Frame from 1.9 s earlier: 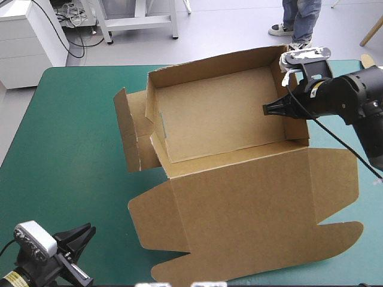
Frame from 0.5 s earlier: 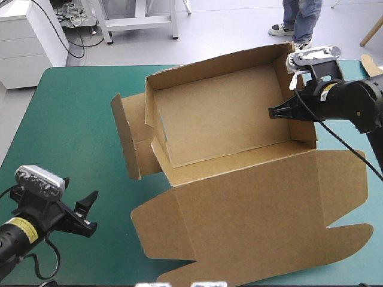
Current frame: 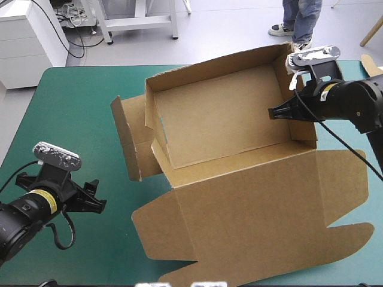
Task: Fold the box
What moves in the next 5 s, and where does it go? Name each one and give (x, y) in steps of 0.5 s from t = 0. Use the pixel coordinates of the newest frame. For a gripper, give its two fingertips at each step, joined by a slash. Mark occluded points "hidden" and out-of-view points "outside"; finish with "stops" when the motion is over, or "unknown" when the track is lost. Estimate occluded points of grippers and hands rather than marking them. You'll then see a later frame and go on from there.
brown cardboard box: (240, 170) (239, 171) (238, 171) (238, 171) (232, 168) (227, 166) (228, 166) (228, 167) (217, 167) stops
left gripper: (69, 175)/(98, 181) (85, 168)/(104, 173) (102, 161)/(111, 166) (118, 154)/(118, 158) (129, 144)/(129, 149) (139, 135)/(140, 139) (146, 131)/(146, 136) (152, 127)/(152, 133) (148, 119)/(149, 124) (147, 124)/(149, 129) (137, 122)/(145, 123)
right gripper: (291, 104)/(298, 103) (290, 104)/(297, 103) (288, 105)/(296, 104) (287, 105)/(294, 104) (279, 102)/(286, 101) (271, 99)/(278, 98) (269, 100)/(276, 98) (265, 100)/(272, 99) (250, 102)/(257, 101) stops

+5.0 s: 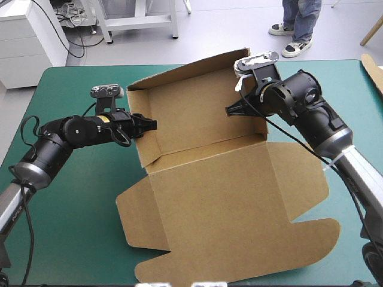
brown cardboard box: (217, 169) (212, 185) (214, 192) (215, 194) (215, 193) (215, 193) (215, 193) (220, 191) (234, 184) (282, 169) (316, 163)
left gripper: (136, 121)/(145, 123) (143, 122)/(152, 123) (152, 126)/(159, 126) (152, 126)/(162, 126) (150, 111)/(168, 112) (138, 93)/(158, 92) (111, 123)/(132, 124) (86, 175)/(111, 180) (75, 204)/(100, 207) (72, 210)/(98, 214) (72, 210)/(98, 213)
right gripper: (248, 103)/(255, 102) (248, 114)/(255, 113) (250, 122)/(256, 121) (245, 121)/(255, 119) (243, 112)/(258, 108) (248, 103)/(265, 100) (246, 110)/(261, 107) (247, 120)/(259, 118) (263, 116)/(270, 115) (325, 114)/(331, 114) (367, 117)/(374, 118)

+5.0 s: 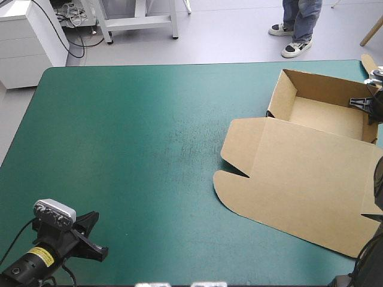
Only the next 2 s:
right gripper: (369, 117)/(376, 118) (373, 118)/(380, 119) (378, 95)/(382, 97) (346, 105)/(367, 106) (330, 154)/(358, 153)

